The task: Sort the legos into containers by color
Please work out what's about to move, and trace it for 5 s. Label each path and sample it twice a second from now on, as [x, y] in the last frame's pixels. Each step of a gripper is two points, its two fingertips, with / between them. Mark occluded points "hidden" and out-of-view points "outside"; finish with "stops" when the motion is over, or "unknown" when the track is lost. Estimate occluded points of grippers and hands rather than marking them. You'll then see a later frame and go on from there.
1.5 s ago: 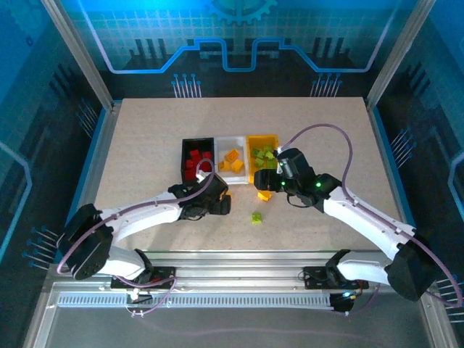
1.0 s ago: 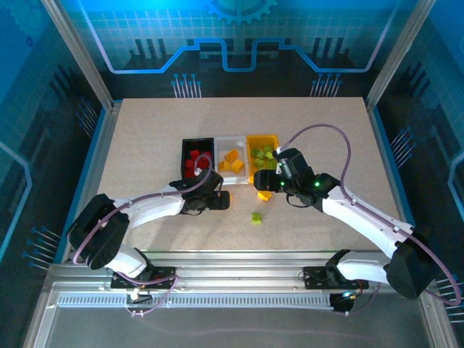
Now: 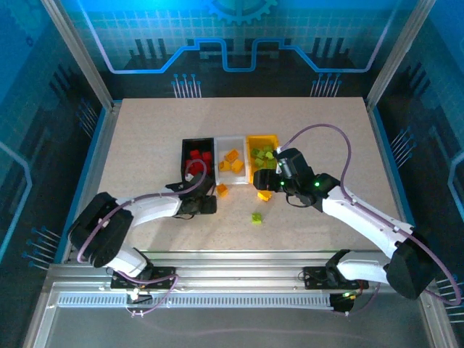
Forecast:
robot's left gripper: [192, 206]/[210, 205] [193, 205]/[203, 205] [191, 199]/[210, 200] [198, 195]/[209, 196] [197, 199]/[209, 200] [201, 196]/[212, 198] [225, 155]/[235, 155] [225, 155]/[250, 154] [204, 181]/[229, 179] [179, 206]/[204, 202] [173, 212]/[198, 207]
robot's right gripper: [257, 177]/[275, 177] [257, 177]/[275, 177] [257, 176]/[275, 177] [258, 175]/[276, 175] [258, 175]/[276, 175] [259, 175]/[277, 176] [265, 183]/[283, 184] [265, 196]/[283, 195] [256, 195]/[270, 192] [243, 180]/[250, 178] [222, 157]/[237, 153]

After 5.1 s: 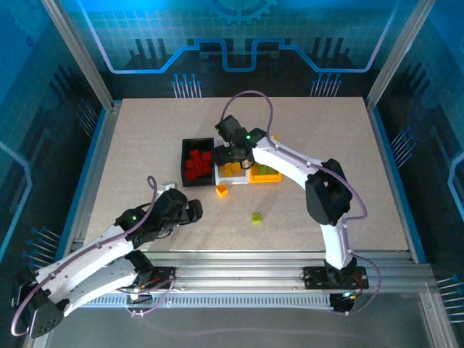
orange lego brick: [222, 191] hidden hidden hidden hidden [232, 159] stops
green lego brick: [257, 217] [257, 217] [257, 217] [257, 217] [257, 217] [257, 217] hidden [256, 218] hidden hidden [268, 150]
robot's left gripper: [171, 213]/[196, 207] [163, 209]/[189, 203] [162, 210]/[188, 203] [162, 210]/[188, 203] [161, 210]/[187, 203] [162, 209]/[188, 202] [165, 210]/[190, 203] [165, 209]/[190, 202] [166, 209]/[191, 202] [166, 210]/[191, 203] [144, 176]/[169, 164]
robot's right gripper: [220, 158]/[236, 153] [220, 203]/[237, 195] [216, 196]/[231, 189] [221, 194]/[228, 191] [227, 156]/[237, 153] [239, 188]/[258, 182] [251, 226]/[269, 220] [253, 219]/[260, 217] [262, 168]/[270, 168] [255, 152]/[272, 151] [271, 162]/[297, 164]

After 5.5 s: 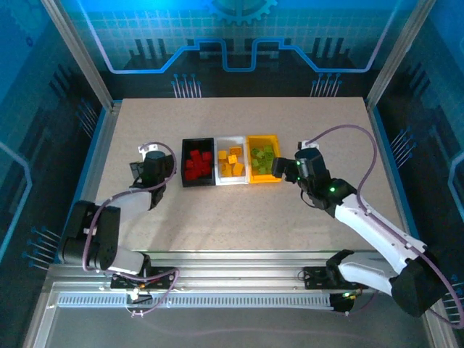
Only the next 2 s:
robot's right gripper: [279, 161]/[305, 165] [284, 154]/[310, 158] [300, 159]/[327, 159] [306, 170]/[331, 168] [300, 166]/[325, 163]

